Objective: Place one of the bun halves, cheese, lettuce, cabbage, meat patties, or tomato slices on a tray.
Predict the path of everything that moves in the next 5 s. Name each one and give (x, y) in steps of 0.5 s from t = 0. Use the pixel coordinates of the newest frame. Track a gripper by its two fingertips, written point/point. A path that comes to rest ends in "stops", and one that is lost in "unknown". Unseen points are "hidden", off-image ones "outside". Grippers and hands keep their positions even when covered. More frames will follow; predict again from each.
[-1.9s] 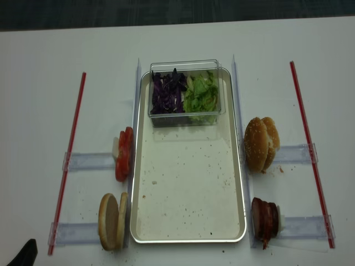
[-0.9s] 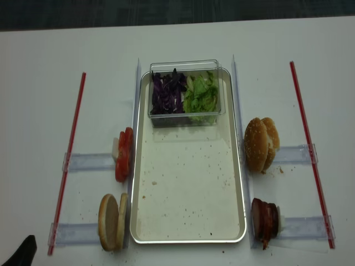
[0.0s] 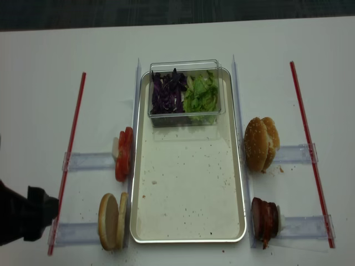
black robot gripper: (57, 211)/(51, 209) (66, 209)/(51, 206) (70, 210)/(45, 206) (87, 223)/(63, 219) (104, 237)/(80, 232) (119, 246)/(96, 242) (128, 240)/(104, 236) (137, 235)/(112, 230) (139, 231)/(114, 227) (137, 229)/(113, 224) (136, 228)/(113, 223)

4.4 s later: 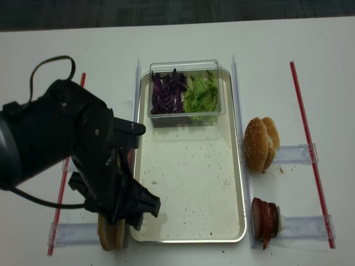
thin plain bun half: (122, 221) (122, 221) (122, 221) (122, 221) (121, 221) (119, 221) (123, 209) (130, 193) (153, 180) (175, 167) (182, 166)
black robot gripper: (137, 229)/(113, 224) (136, 228)/(113, 223) (136, 227)/(113, 222) (135, 225)/(113, 220) (129, 223)/(114, 220) (124, 221)/(115, 219) (127, 208)/(120, 206) (133, 191)/(126, 189) (155, 178)/(148, 178) (174, 165)/(169, 166) (181, 162)/(177, 165)

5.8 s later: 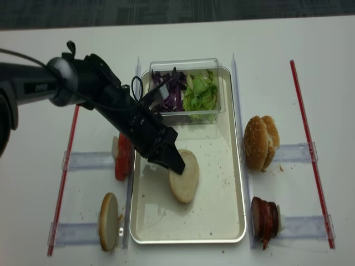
black robot gripper: (183, 172)/(179, 174) (183, 173)/(179, 175) (184, 173)/(178, 176) (185, 168)/(174, 172) (185, 162)/(170, 162) (188, 150)/(170, 150) (182, 137)/(162, 137) (160, 125)/(137, 120) (140, 114)/(114, 105) (130, 112)/(103, 101) (103, 103)/(76, 95)

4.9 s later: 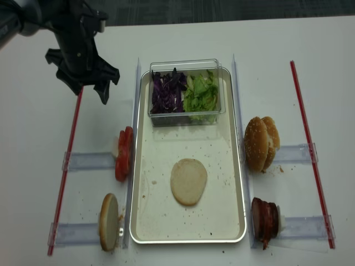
black robot gripper: (105, 104)/(77, 95) (95, 101)/(67, 94) (86, 99)/(57, 92) (71, 111)/(39, 104) (55, 158)/(21, 154) (25, 219)/(1, 215) (43, 227)/(3, 220) (42, 237)/(0, 230) (38, 237)/(0, 233) (33, 241)/(0, 237) (33, 241)/(0, 237)

